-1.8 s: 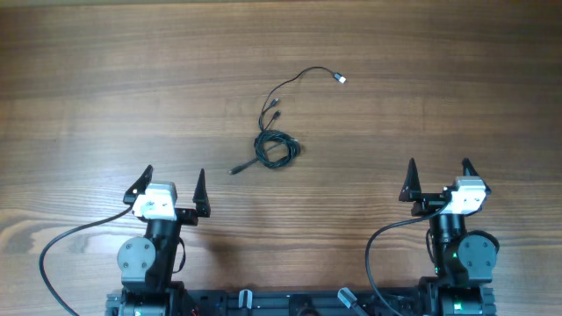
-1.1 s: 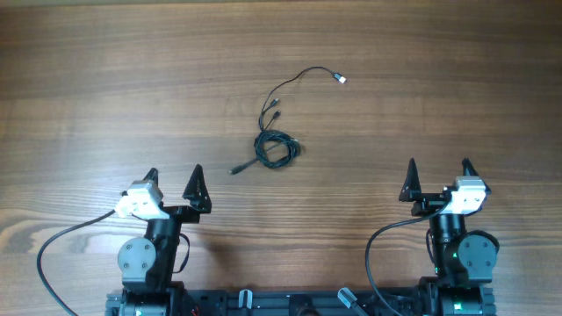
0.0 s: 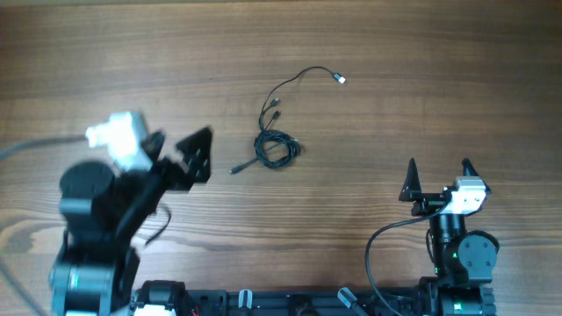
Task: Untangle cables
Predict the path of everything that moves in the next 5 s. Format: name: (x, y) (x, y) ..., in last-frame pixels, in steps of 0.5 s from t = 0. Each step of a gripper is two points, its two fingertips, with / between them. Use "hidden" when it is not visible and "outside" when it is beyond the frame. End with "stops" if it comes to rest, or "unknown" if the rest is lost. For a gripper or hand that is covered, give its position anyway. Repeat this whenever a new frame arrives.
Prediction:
tangled black cables: (278, 142) (276, 143) (275, 144) (273, 148) (270, 149) (265, 121) (275, 137) (274, 140) (251, 123) (249, 119) (258, 118)
robot's left gripper: (166, 131)/(209, 129) (245, 145)/(265, 139) (256, 144)/(256, 144) (244, 130)/(244, 130) (250, 174)/(264, 157) (246, 136)/(246, 135) (254, 136)/(255, 136) (243, 136)/(243, 136) (224, 130)/(225, 130) (227, 125)/(227, 124) (241, 126)/(241, 126)
robot's right gripper: (411, 160)/(461, 159) (411, 160)/(461, 159) (411, 160)/(461, 159) (410, 157)/(450, 158) (391, 162)/(408, 172) (367, 140)/(391, 143) (306, 169)/(309, 154) (265, 153)/(281, 131) (309, 139)/(310, 138) (270, 145)/(298, 125) (273, 129)/(277, 126)

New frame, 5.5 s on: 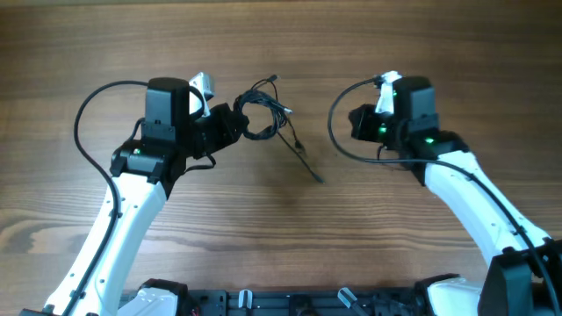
tangled black cables: (266, 117) (259, 115) (251, 112) (257, 120) (268, 125) (265, 127) (261, 128) (261, 126) (278, 136) (278, 159) (284, 141)
robot's left gripper: (245, 121)/(246, 121) (255, 124)/(255, 124) (260, 128)/(260, 128) (227, 118)/(227, 118) (257, 134)/(257, 134) (232, 127)/(232, 127) (258, 135)/(258, 135) (231, 124)/(232, 124) (254, 131)/(255, 131) (257, 151)/(257, 152) (262, 151)/(274, 161)
robot's right gripper: (348, 115)/(349, 116) (282, 125)/(289, 116) (312, 127)/(312, 126) (315, 123)/(324, 117) (284, 128)/(285, 127) (342, 123)/(370, 130) (294, 150)/(307, 132) (356, 138)/(359, 139) (303, 128)/(320, 117) (305, 127)/(326, 109) (286, 151)/(287, 150)

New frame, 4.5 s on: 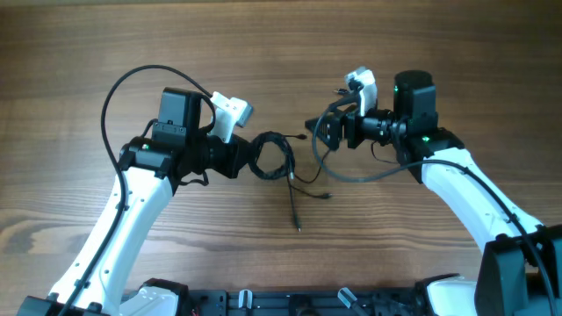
tangled black cables: (278, 159) (284, 141) (288, 130) (282, 144) (283, 148) (287, 144) (288, 142) (292, 141) (303, 139) (294, 137) (291, 128)
robot's left gripper: (257, 151)/(257, 152) (262, 151)/(274, 161) (249, 126)/(273, 116) (255, 135)/(255, 135) (278, 136)/(278, 136) (258, 138)/(274, 130) (271, 138)/(277, 134) (266, 109)/(266, 109) (219, 115)/(233, 88) (279, 136)/(279, 135) (270, 118)/(270, 118)
robot's right gripper: (305, 127)/(326, 109) (286, 151)/(287, 150) (288, 125)/(289, 126) (299, 138)/(323, 128) (293, 150)/(294, 149) (294, 139)/(295, 138) (294, 139)/(295, 138) (304, 139)/(305, 138) (313, 137)/(315, 136) (299, 139)/(301, 139) (289, 133)/(309, 132)

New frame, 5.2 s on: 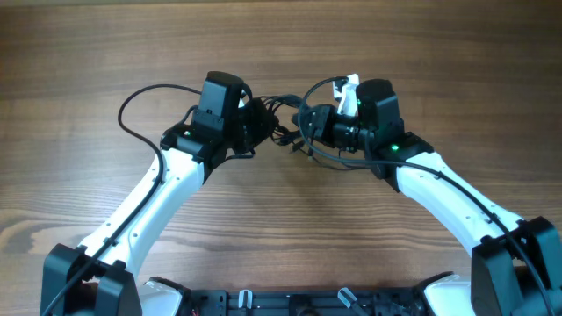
tangled black cables: (289, 124) (296, 130) (293, 131) (290, 133) (297, 141) (285, 141) stops
robot's left gripper: (276, 121)/(276, 121) (237, 99)/(243, 87) (259, 141)/(279, 124) (268, 141)/(268, 141) (193, 123)/(195, 118) (256, 150)/(276, 132) (266, 157)/(276, 147) (254, 154)/(268, 136) (261, 159)/(276, 143) (257, 160)/(273, 143) (263, 163)/(276, 151)
robot's right gripper: (292, 119)/(301, 123) (308, 132)/(309, 132) (303, 131)/(305, 131) (299, 128)/(301, 128) (310, 133)/(312, 132) (291, 129)/(293, 129) stops

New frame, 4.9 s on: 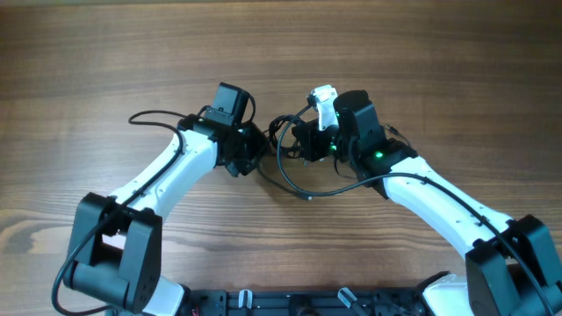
tangled black cables: (288, 142) (290, 143) (311, 137) (320, 134) (321, 134) (322, 135) (325, 137) (327, 139) (328, 139) (334, 136) (338, 130)
robot's left gripper: (260, 162)/(271, 152) (275, 161)/(275, 161) (231, 135)/(244, 133) (293, 162)/(311, 145) (298, 144)/(298, 144) (304, 149)/(311, 138) (298, 142)/(298, 142) (266, 122)/(276, 113) (299, 150)/(308, 136) (275, 91)/(275, 91) (296, 129)/(311, 111)
robot's right gripper: (294, 131)/(295, 130) (295, 129)/(296, 129) (349, 121)/(351, 122) (329, 117)/(330, 117) (330, 120)/(331, 120) (330, 121)/(331, 120) (331, 121)/(332, 121) (337, 120)/(339, 120) (338, 122)/(339, 122) (346, 123)/(347, 124) (349, 112)/(350, 112)

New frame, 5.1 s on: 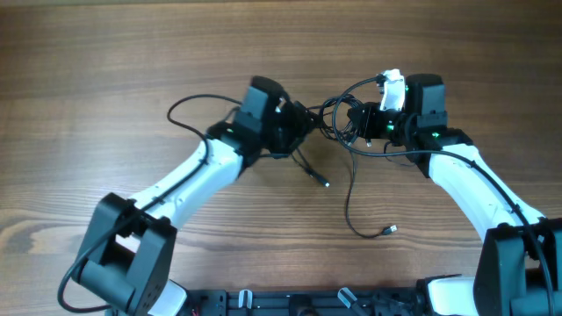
tangled black cables: (339, 129) (338, 129) (338, 130) (337, 130) (332, 132) (327, 118) (331, 109) (341, 110) (330, 111) (322, 113) (316, 117)
robot's left gripper: (304, 135)/(319, 119) (318, 128)/(325, 120) (311, 88)/(311, 88) (246, 88)/(250, 70) (277, 132)/(291, 121) (295, 158)/(310, 153) (266, 180)/(284, 182) (300, 114)/(321, 108) (321, 134)/(336, 118) (314, 127)/(329, 104) (309, 117)/(310, 116)
robot's right gripper: (349, 113)/(350, 113) (348, 114)/(349, 114) (348, 118)/(349, 118) (350, 118)/(351, 118) (347, 119)/(349, 119) (332, 103)/(333, 102) (379, 63)/(380, 63) (362, 95)/(363, 95) (338, 94)/(339, 94) (343, 93)/(344, 94) (325, 102)/(326, 102)

